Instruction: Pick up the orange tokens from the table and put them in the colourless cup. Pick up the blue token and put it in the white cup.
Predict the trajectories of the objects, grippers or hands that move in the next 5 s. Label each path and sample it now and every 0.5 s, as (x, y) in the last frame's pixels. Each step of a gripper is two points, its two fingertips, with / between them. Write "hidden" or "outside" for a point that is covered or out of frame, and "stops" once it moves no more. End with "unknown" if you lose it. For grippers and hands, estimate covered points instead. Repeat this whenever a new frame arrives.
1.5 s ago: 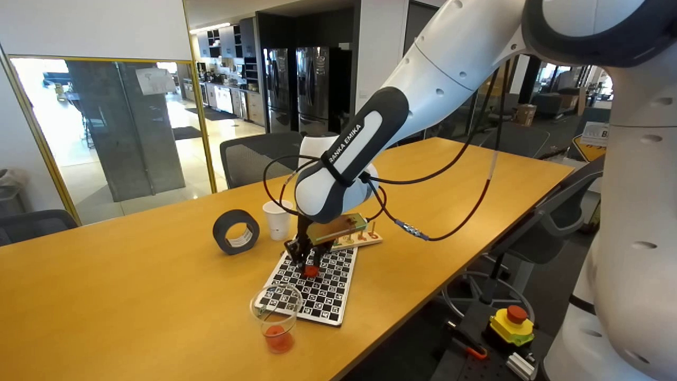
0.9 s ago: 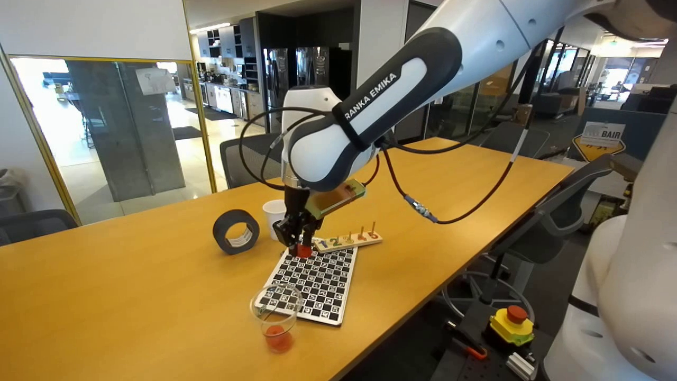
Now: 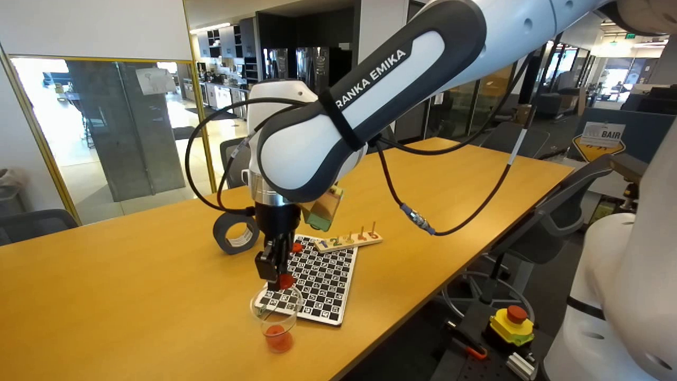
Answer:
orange round token: (285, 280) (280, 294) (278, 332) stops
gripper: (281, 274)/(274, 287) (274, 286)/(270, 300) (275, 282)/(270, 304) (289, 229)/(279, 254) (298, 211)/(284, 232) (301, 219)/(284, 238) (301, 230)/(282, 245) (302, 235)/(282, 249) (303, 239)/(283, 254) (300, 245)/(286, 254) (299, 245)/(290, 251)

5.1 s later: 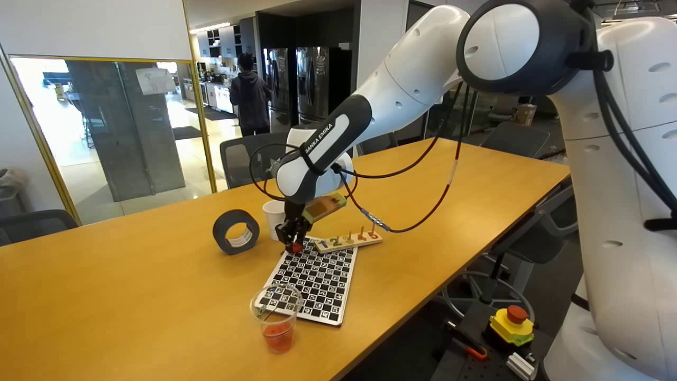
orange round token: (296, 248) (284, 250) (276, 258) (272, 273) (276, 283) (276, 301) (275, 325) (276, 330) stops
gripper: (299, 245)/(289, 250) (284, 237)/(277, 245) (272, 258)/(268, 270) (269, 266)/(265, 280) (273, 277)/(271, 292) (274, 282)/(272, 297) (282, 263)/(277, 291) (313, 237)/(301, 265) (368, 205)/(343, 230) (428, 204)/(396, 222) (448, 213)/(427, 233)

